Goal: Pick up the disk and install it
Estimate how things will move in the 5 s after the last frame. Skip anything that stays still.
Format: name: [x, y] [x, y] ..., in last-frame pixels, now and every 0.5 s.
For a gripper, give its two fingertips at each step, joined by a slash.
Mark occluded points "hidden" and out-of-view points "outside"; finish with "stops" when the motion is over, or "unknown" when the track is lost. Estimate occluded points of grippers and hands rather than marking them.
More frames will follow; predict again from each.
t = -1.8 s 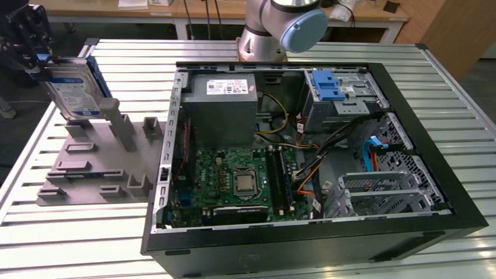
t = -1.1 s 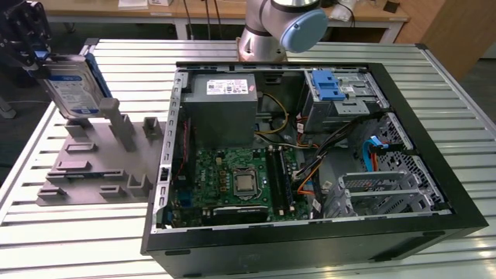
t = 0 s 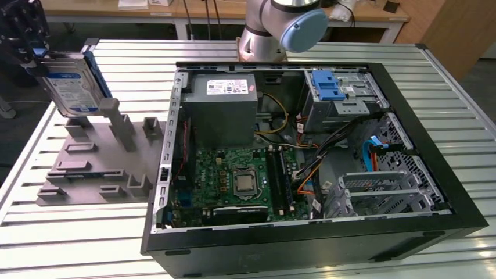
hard disk in blue caddy: [73, 84] [72, 82] [72, 81] [71, 79] [71, 77] [70, 76] [69, 75] [69, 73] [67, 71] [66, 69] [65, 67]
gripper: [51, 66]/[44, 75] [50, 65]/[43, 74] [49, 63]/[42, 72] [48, 61]/[41, 70] [46, 59]/[39, 68] [45, 57]/[38, 66] [44, 56]/[37, 65] [43, 54]/[36, 64] [42, 52]/[35, 61] [40, 50]/[33, 59] [39, 47]/[31, 56]

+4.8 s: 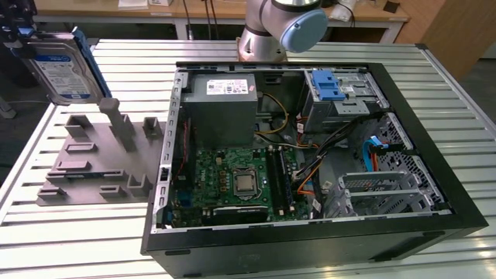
hard disk in blue caddy: [65, 67] [64, 65] [62, 63] [61, 61] [59, 58] [58, 56] [56, 52] [54, 49] [52, 44] [49, 40] [47, 36]
gripper: [39, 48]/[32, 57] [38, 45]/[30, 55] [36, 43]/[28, 52] [34, 40]/[26, 49] [32, 37]/[24, 46] [30, 34]/[22, 43] [28, 30]/[20, 40] [25, 26]/[17, 35] [22, 22]/[13, 31] [19, 17]/[10, 26] [16, 12]/[7, 21]

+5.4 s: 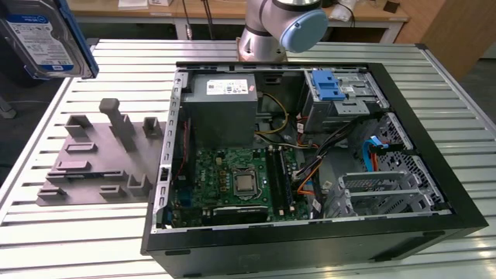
hard disk in blue caddy: [46, 33] [44, 29] [41, 26] [40, 26] [37, 29] [34, 31] [32, 31] [29, 29] [27, 29] [26, 32] [32, 32]
gripper: [14, 8]/[4, 17] [10, 3]/[0, 12] outside outside [0, 2]/outside outside outside outside outside outside outside

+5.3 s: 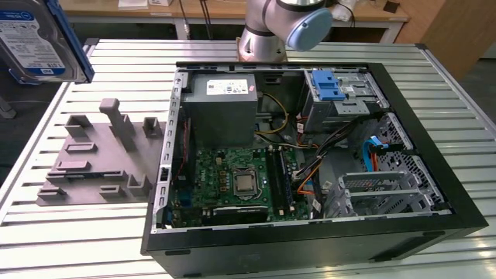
hard disk in blue caddy: [36, 33] [38, 35] [42, 37] [49, 39] [56, 40] [64, 41] [71, 42] [79, 43] [87, 44] [94, 45] [100, 46]
gripper: outside outside outside [8, 10]/outside [17, 11]/[5, 21] [26, 12]/[15, 22] [34, 13]/[24, 23] [42, 13]/[32, 24] [50, 14]/[41, 25] [58, 15]/[49, 26] [66, 16]/[58, 27]

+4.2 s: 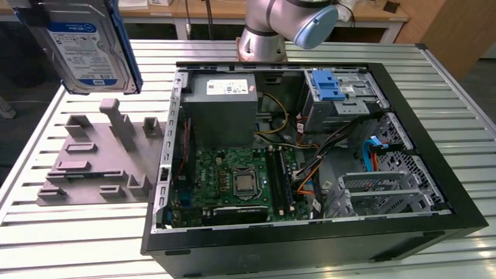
hard disk in blue caddy: [91, 44] [96, 45] [102, 46] [108, 47] [114, 48] [120, 51] [126, 53] [132, 55] [140, 55] [148, 55] [156, 55]
gripper: [54, 15]/[44, 25] [62, 15]/[53, 26] [70, 16]/[61, 27] [76, 18]/[67, 29] [79, 20]/[71, 31] [82, 23]/[74, 34] [88, 25]/[80, 36] [97, 26]/[90, 38] [108, 27]/[102, 39] [118, 27]/[112, 39] [128, 27]/[123, 39]

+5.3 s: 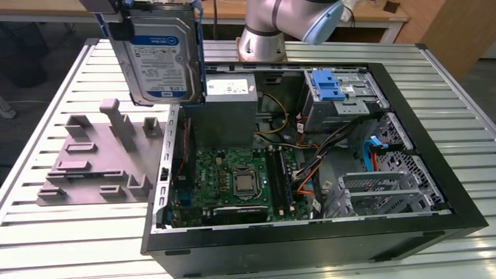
hard disk in blue caddy: [160, 55] [171, 54] [185, 54] [201, 54] [211, 54] [221, 53] [231, 53] [242, 53] [255, 53] [263, 53] [271, 53]
gripper: [135, 27]/[130, 39] [148, 28]/[143, 39] [165, 28]/[162, 39] [177, 28]/[175, 40] [187, 28]/[184, 40] [198, 28]/[197, 40] [209, 29]/[208, 40] [220, 29]/[220, 40] [233, 29]/[234, 40] [246, 29]/[247, 40] [257, 29]/[258, 41]

